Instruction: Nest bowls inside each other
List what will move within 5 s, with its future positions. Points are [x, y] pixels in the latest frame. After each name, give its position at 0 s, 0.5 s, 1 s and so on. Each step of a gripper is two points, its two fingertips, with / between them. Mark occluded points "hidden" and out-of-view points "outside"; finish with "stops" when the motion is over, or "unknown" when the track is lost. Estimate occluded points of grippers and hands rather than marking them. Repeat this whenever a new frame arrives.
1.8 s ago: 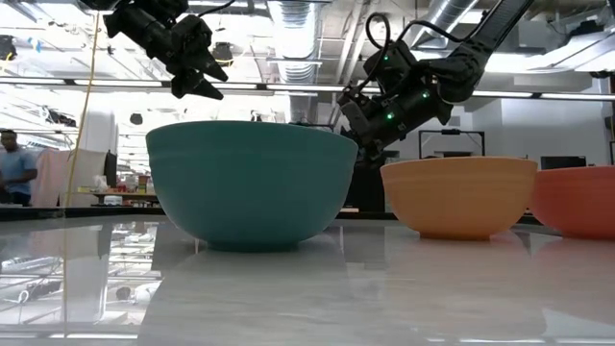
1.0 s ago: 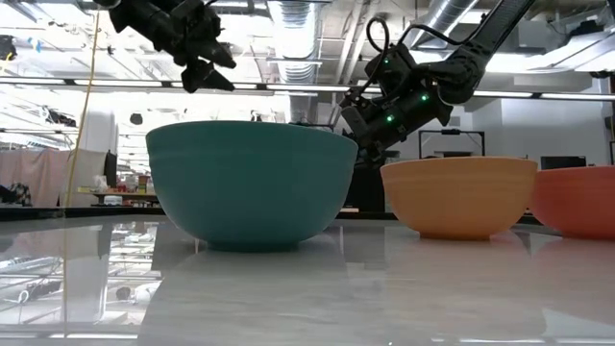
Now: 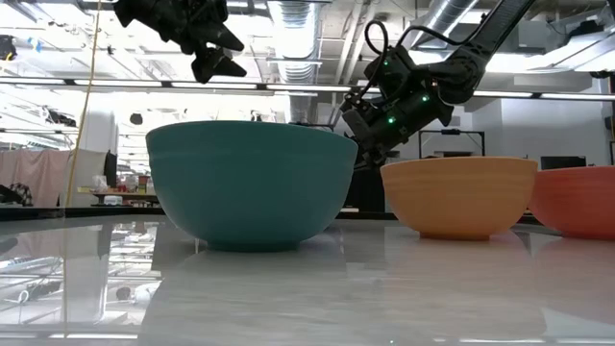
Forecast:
blue and white patterned bowl: hidden hidden hidden hidden hidden hidden hidden hidden hidden [39, 182] [121, 149]
robot's left gripper: [246, 73]/[245, 50] [246, 74]/[245, 51] [244, 81]/[244, 61] [180, 82]/[163, 57] [33, 71]/outside outside outside outside outside [65, 180]/[65, 180] [128, 122]/[128, 122]
robot's right gripper: [325, 173]/[325, 173] [322, 185]/[323, 186] [326, 164]/[326, 164] [334, 117]/[334, 117] [340, 130]/[340, 131] stops

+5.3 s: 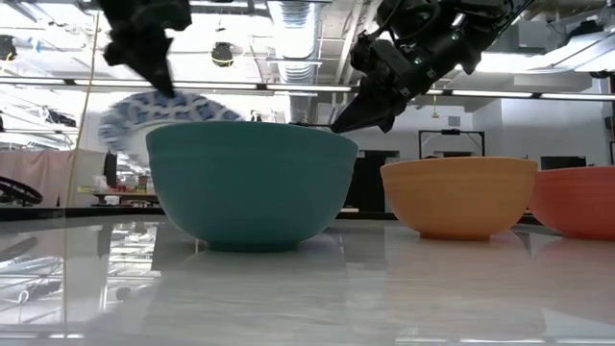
blue and white patterned bowl: [171, 130] [254, 99] [265, 89] [263, 96] [264, 102] [270, 95] [275, 96] [279, 98] [273, 125] [269, 141] hidden
robot's left gripper: [174, 97]/[174, 97] [228, 73]/[228, 73] [239, 66]/[239, 66] [234, 79]/[234, 79] [237, 82]/[237, 82] [241, 77]/[241, 77] [247, 79]/[247, 79] [248, 79]/[249, 77] [229, 98]/[235, 97] [215, 106]/[223, 106] [206, 78]/[215, 76]
robot's right gripper: [336, 128]/[336, 129] [330, 119]/[331, 120] [323, 104]/[327, 108] [314, 83]/[319, 95] [318, 81]/[327, 94] [315, 75]/[324, 89] [309, 85]/[316, 95] [316, 103]/[316, 104] [327, 122]/[328, 123] [310, 152]/[310, 152] [314, 168]/[315, 168]

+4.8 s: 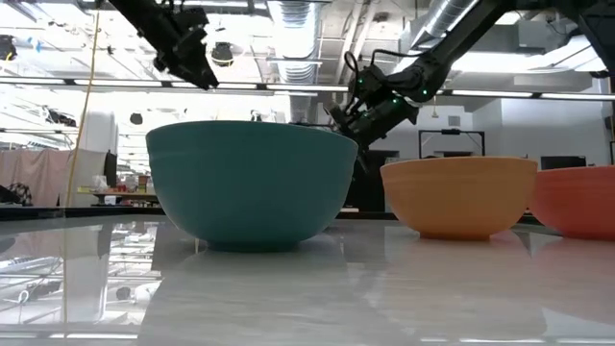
robot's left gripper: [209, 88]/[218, 87] [209, 79]/[217, 75] [208, 79]/[216, 75] [210, 78]/[218, 73] [210, 78]/[218, 72] [211, 78]/[218, 72] [211, 79]/[218, 72] [208, 83]/[214, 75] [206, 86]/[210, 76] [206, 86]/[209, 78] [191, 106]/[198, 97]
robot's right gripper: [315, 165]/[316, 165] [314, 168]/[315, 169] [312, 166]/[313, 167] [308, 151]/[309, 152] [300, 168]/[300, 169] [308, 177]/[309, 178] [303, 177]/[311, 184] [323, 165]/[332, 173] [417, 137]/[426, 138] [440, 167]/[447, 166] [451, 188]/[458, 186]

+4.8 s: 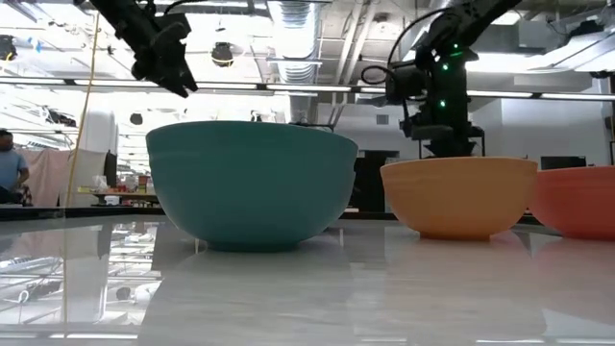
robot's left gripper: [189, 95]/[197, 90] [176, 134]/[186, 124] [161, 159]/[170, 145] [173, 158]/[171, 139] [173, 128]/[158, 108] [171, 135]/[156, 114] [169, 139]/[155, 119] [171, 140]/[158, 121] [169, 143]/[157, 123] [164, 154]/[151, 135] [164, 153]/[152, 134]
robot's right gripper: [449, 183]/[456, 181] [457, 198]/[464, 195] [443, 193]/[444, 193] [339, 120]/[339, 121] [289, 124]/[289, 124] [284, 164]/[283, 164] [285, 174]/[284, 175] [307, 134]/[303, 139] [313, 138]/[318, 144] [328, 175]/[334, 177] [335, 213]/[339, 212]

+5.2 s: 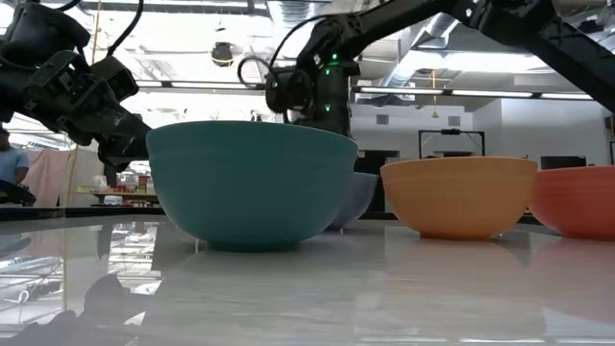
plain blue bowl: [332, 200] [298, 129] [284, 117] hidden hidden hidden hidden hidden hidden hidden hidden
robot's right gripper: [341, 204]/[341, 204] [316, 133]/[317, 133] [299, 143]/[299, 144] [304, 147]/[304, 147] [304, 166]/[304, 166] [300, 167]/[303, 169] [294, 157]/[304, 163] [362, 136]/[371, 139] [453, 108]/[462, 112] [545, 174]/[554, 176] [547, 184]/[555, 184]

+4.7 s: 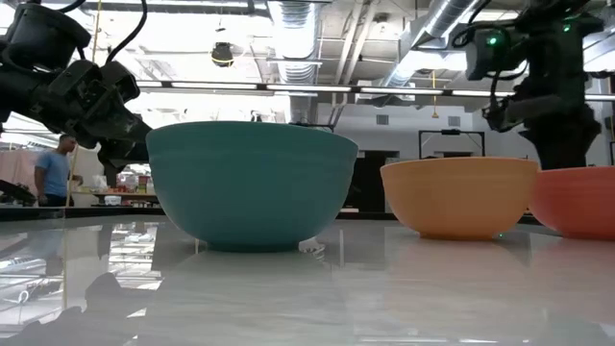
red bowl: [594, 202] [590, 202] [585, 202] [585, 202] [589, 202] [592, 201] [596, 201] [596, 201] [585, 200] [502, 187] [394, 149]
orange bowl: [458, 197] [458, 197] [458, 197] [458, 197] [458, 197] [458, 197] [458, 197] [458, 197] [442, 197] [423, 197] [415, 197]
robot's left gripper: [168, 157]/[161, 141] [168, 157]/[162, 142] [168, 159]/[162, 144] [168, 159]/[162, 146] [167, 162]/[161, 149] stops
robot's right gripper: [553, 184]/[562, 185] [523, 173]/[531, 172] [523, 173]/[523, 171] [531, 177]/[530, 175] [552, 203]/[550, 202] [522, 182]/[522, 182] [515, 146]/[516, 149] [557, 174]/[558, 178] [578, 196]/[576, 196] [528, 192]/[529, 192] [419, 138]/[420, 138]

